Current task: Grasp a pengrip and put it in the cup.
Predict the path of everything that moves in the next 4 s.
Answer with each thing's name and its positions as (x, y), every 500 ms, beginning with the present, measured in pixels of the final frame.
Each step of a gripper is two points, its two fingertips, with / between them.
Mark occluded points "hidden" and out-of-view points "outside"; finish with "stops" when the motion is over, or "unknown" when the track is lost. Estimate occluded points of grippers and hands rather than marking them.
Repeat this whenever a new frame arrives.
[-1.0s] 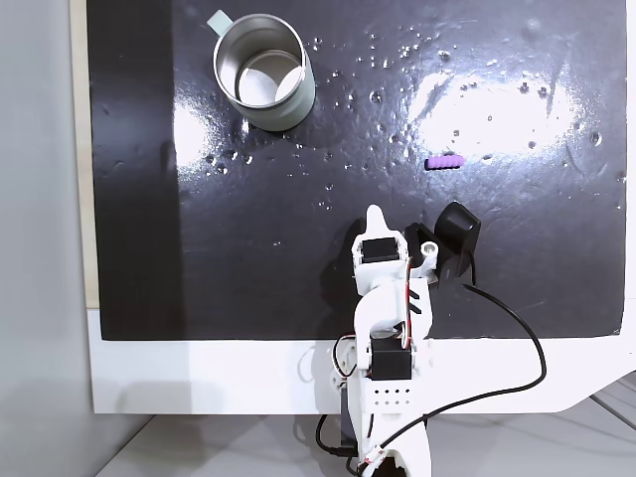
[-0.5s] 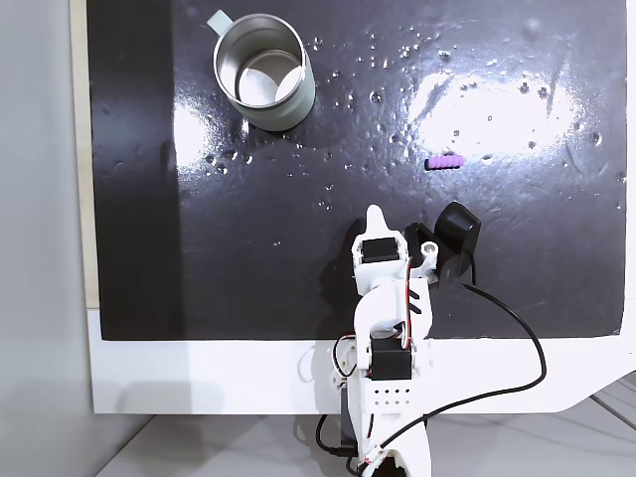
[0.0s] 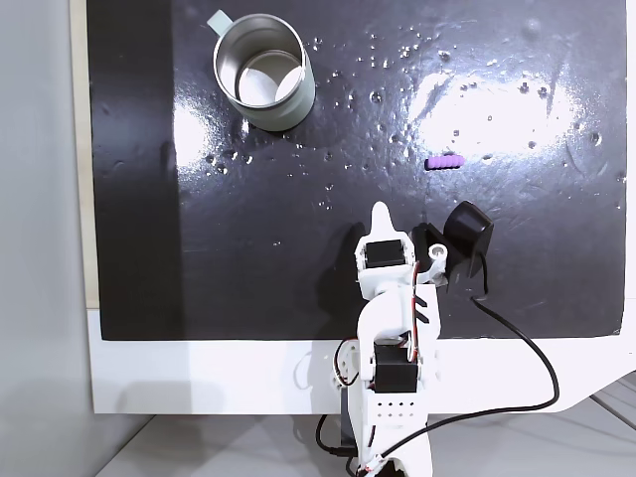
purple pen grip: (444, 162) (444, 162) hidden (444, 162) hidden hidden (340, 130) (285, 83) (260, 56)
gripper: (387, 206)/(387, 206) (414, 182)/(414, 182) (436, 164)/(441, 145) (449, 174)/(454, 147) (444, 180)/(447, 158) (446, 175)/(446, 174) (363, 138)/(363, 136) (283, 86)/(283, 84) (256, 57)/(256, 55)

